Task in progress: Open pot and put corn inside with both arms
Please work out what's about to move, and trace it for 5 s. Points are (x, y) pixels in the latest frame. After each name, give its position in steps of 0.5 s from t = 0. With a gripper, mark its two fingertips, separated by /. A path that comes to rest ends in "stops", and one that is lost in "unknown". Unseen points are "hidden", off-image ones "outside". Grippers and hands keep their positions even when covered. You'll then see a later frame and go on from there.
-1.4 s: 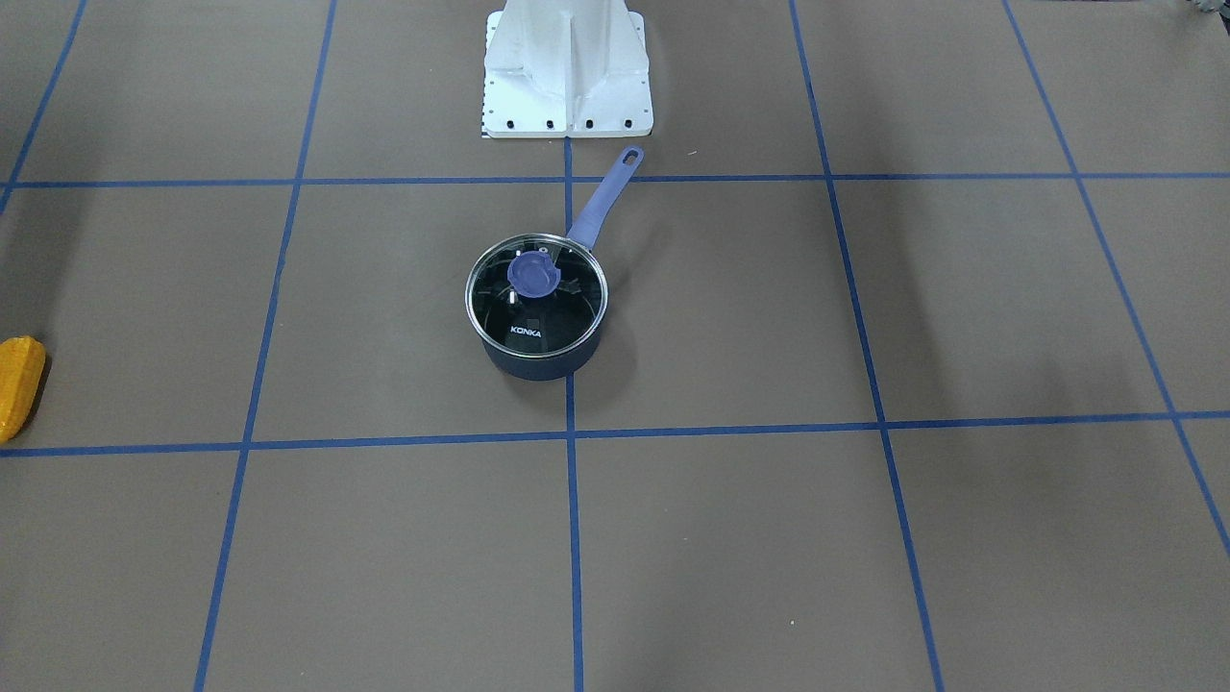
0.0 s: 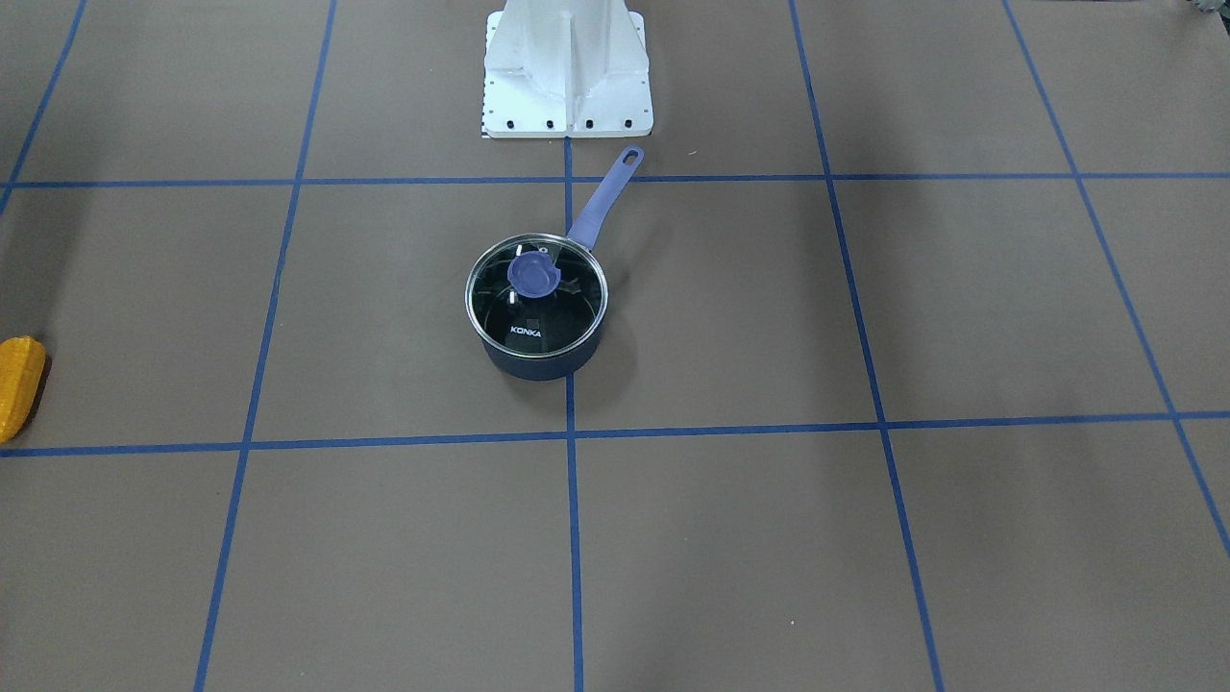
robot's left gripper: outside outside outside (1135, 212)/(1051, 194) (893, 210)/(813, 204) (718, 216)/(641, 220) (612, 264)/(536, 272) (589, 267)/(516, 275) (580, 267)/(508, 277) stops

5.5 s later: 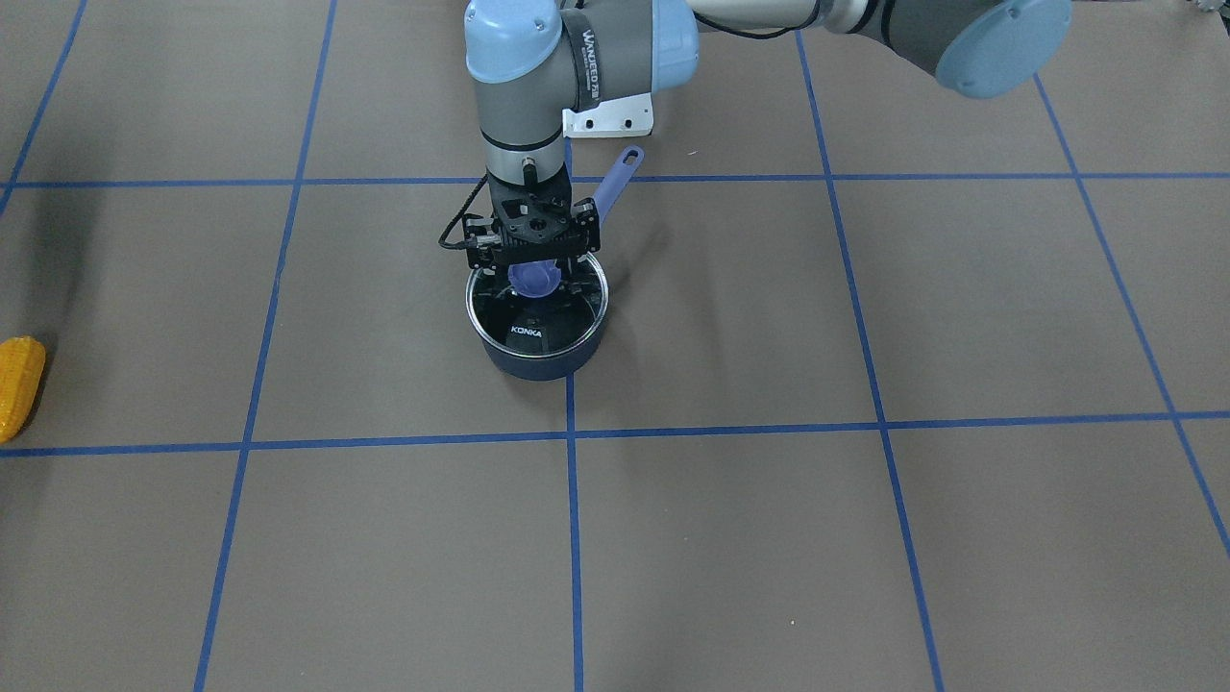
glass lid with blue knob: (536, 294) (530, 286) (571, 278) (694, 271) (817, 264) (904, 269) (965, 278) (968, 298) (968, 307) stops
robot's left gripper: (572, 278)/(505, 287) (559, 277)/(509, 283) (554, 255)/(502, 257) (654, 243)/(602, 238) (839, 251)/(787, 242) (967, 256)/(915, 243) (1004, 284)/(959, 266) (1002, 302)/(960, 282) (1009, 306)/(954, 280) (1097, 318)/(1027, 295) outside/(1183, 289)

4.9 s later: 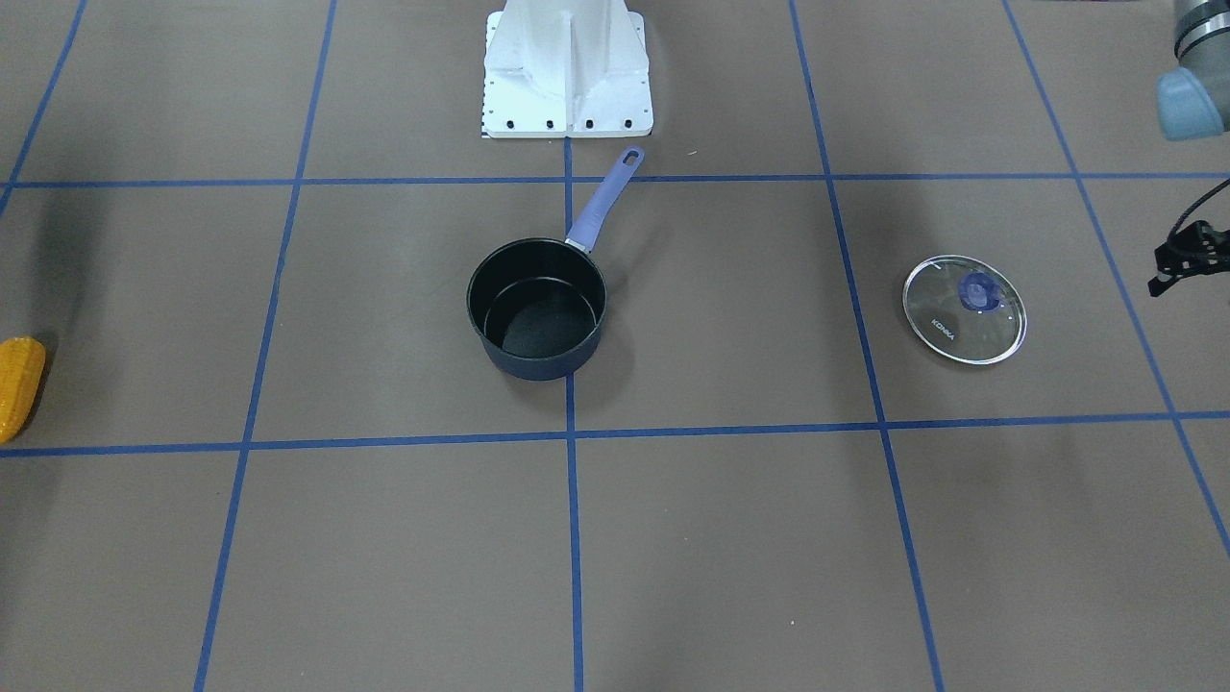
yellow corn cob: (15, 388) (15, 388) (15, 388) (13, 391) (14, 395) (45, 395) (119, 381) (371, 342) (455, 327) (522, 315) (550, 313)
robot's left gripper: outside/(1155, 291) outside outside outside outside outside outside stops
robot's right gripper: outside outside (25, 403)/outside (45, 397)/outside (42, 395)/(6, 399) (73, 396)/(38, 402) (161, 374)/(124, 379) (410, 342)/(375, 342) (538, 301)/(505, 299) (551, 300)/(515, 299) (550, 311)/(480, 309)

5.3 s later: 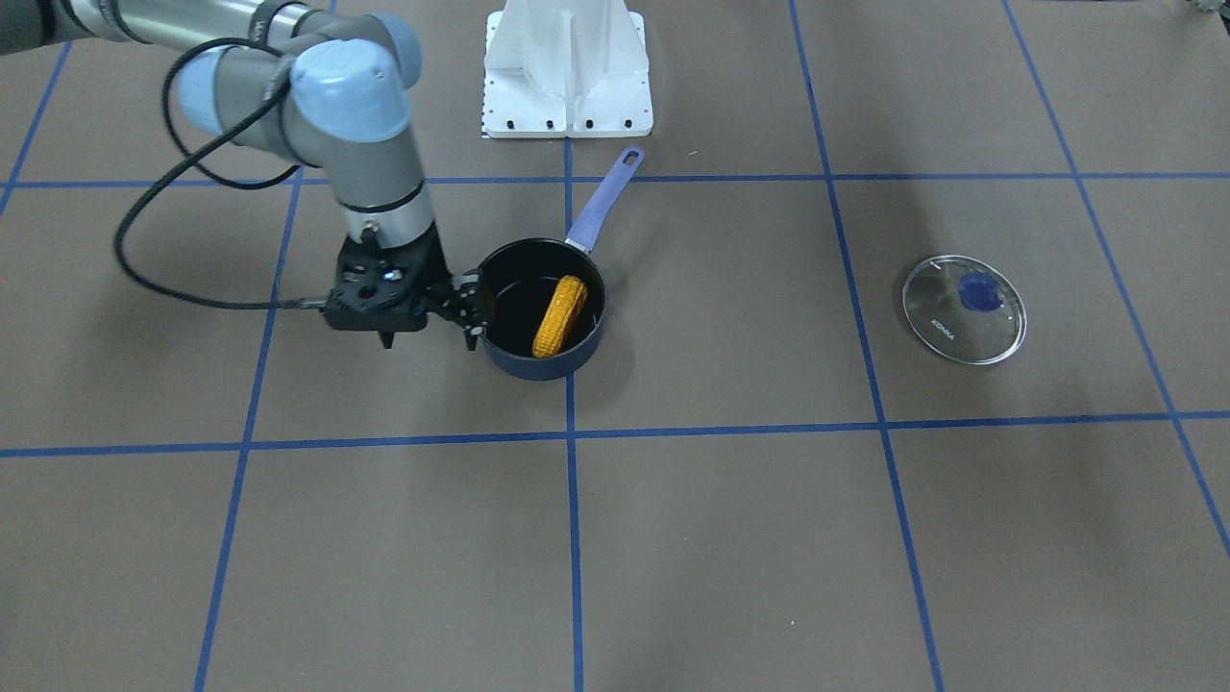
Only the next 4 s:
robot's right gripper: (460, 348)/(384, 348) (176, 402)/(83, 418) outside outside outside stops

